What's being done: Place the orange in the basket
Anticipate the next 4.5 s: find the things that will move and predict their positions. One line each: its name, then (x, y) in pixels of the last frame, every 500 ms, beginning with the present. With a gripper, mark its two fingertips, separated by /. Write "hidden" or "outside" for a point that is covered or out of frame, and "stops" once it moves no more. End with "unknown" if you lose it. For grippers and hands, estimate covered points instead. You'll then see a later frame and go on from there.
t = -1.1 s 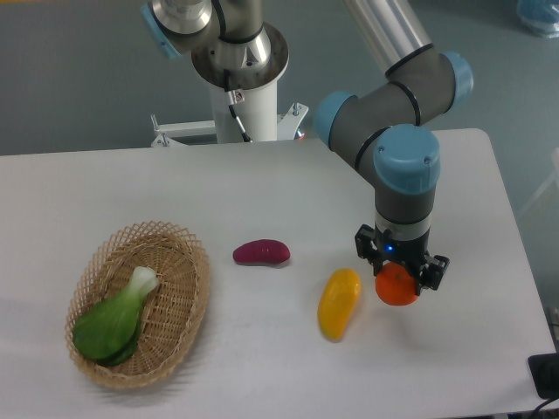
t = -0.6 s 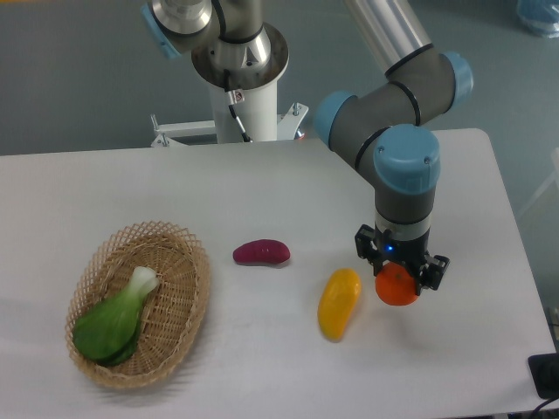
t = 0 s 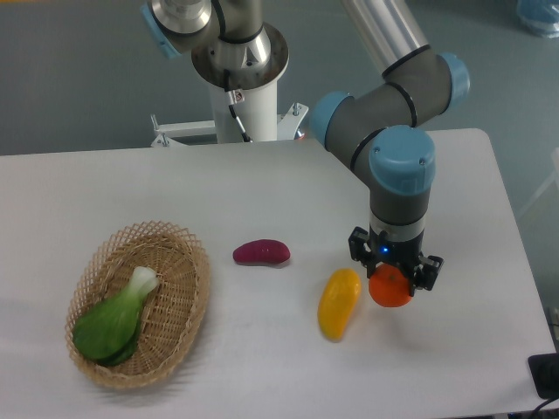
orange: (390, 286) (352, 303) (279, 325) (237, 328) (195, 331) (162, 334) (162, 336) stops
gripper: (407, 289)/(379, 277) (370, 304)/(342, 293) (301, 325)/(273, 316) (218, 332)/(192, 319) (174, 339)/(148, 322) (174, 339)/(135, 313) (240, 341)/(191, 322) (365, 326)/(310, 313) (435, 290)/(383, 271) (467, 256)/(419, 227)

